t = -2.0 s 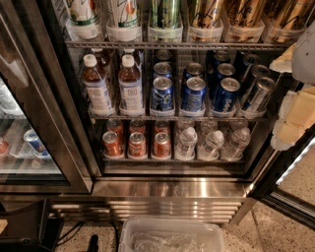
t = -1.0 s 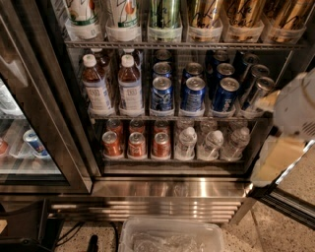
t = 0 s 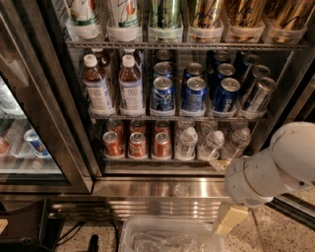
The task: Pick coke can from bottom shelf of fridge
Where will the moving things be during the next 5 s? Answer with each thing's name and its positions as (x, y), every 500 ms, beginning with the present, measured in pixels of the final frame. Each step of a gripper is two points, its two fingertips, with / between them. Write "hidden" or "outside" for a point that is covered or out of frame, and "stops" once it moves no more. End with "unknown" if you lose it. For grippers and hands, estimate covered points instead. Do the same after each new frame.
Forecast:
robot gripper: (216, 233)/(210, 162) (208, 237)/(205, 168) (201, 241)/(200, 175) (183, 239)/(187, 177) (172, 233)/(179, 175) (162, 226)/(175, 171) (151, 214)/(174, 164) (145, 204)/(176, 161) (141, 196)/(179, 159) (141, 193)/(180, 159) (142, 187)/(182, 156)

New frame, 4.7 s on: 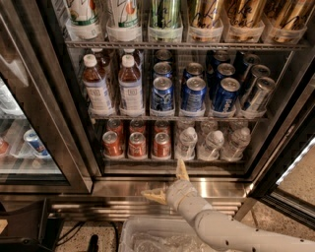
robot gripper: (142, 192)/(180, 159) (142, 184)/(183, 155) (142, 176)/(186, 151) (146, 168)/(181, 150) (148, 163)/(178, 149) (149, 160)/(176, 149) (149, 158)/(173, 148) (148, 156)/(171, 147) (150, 154)/(173, 146) (151, 151)/(174, 144) (150, 147)/(173, 141)

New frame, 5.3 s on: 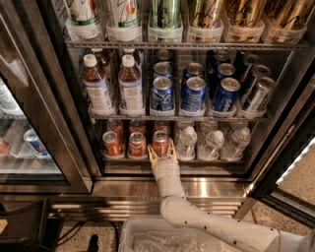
red coke can: (160, 144) (159, 144) (159, 144) (159, 144) (159, 139) (157, 135) (157, 134) (155, 140) (154, 154) (163, 159) (171, 155)
robot gripper: (149, 145)/(171, 138) (148, 143)/(170, 137) (149, 144)/(169, 138) (149, 144)/(169, 138) (148, 140)/(170, 134) (146, 137)/(168, 129) (145, 137)/(167, 127) (143, 144)/(166, 134) (141, 159)/(164, 147) (150, 166)/(172, 150) (158, 163)/(181, 147)

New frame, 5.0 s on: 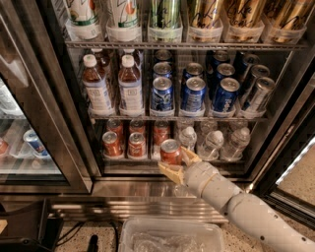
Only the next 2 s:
red coke can: (171, 155) (169, 156) (167, 160) (170, 165) (177, 168)
robot gripper: (158, 163)/(181, 147) (157, 165)/(179, 146) (156, 169)/(177, 150) (158, 173)/(179, 153) (165, 176)/(186, 155)

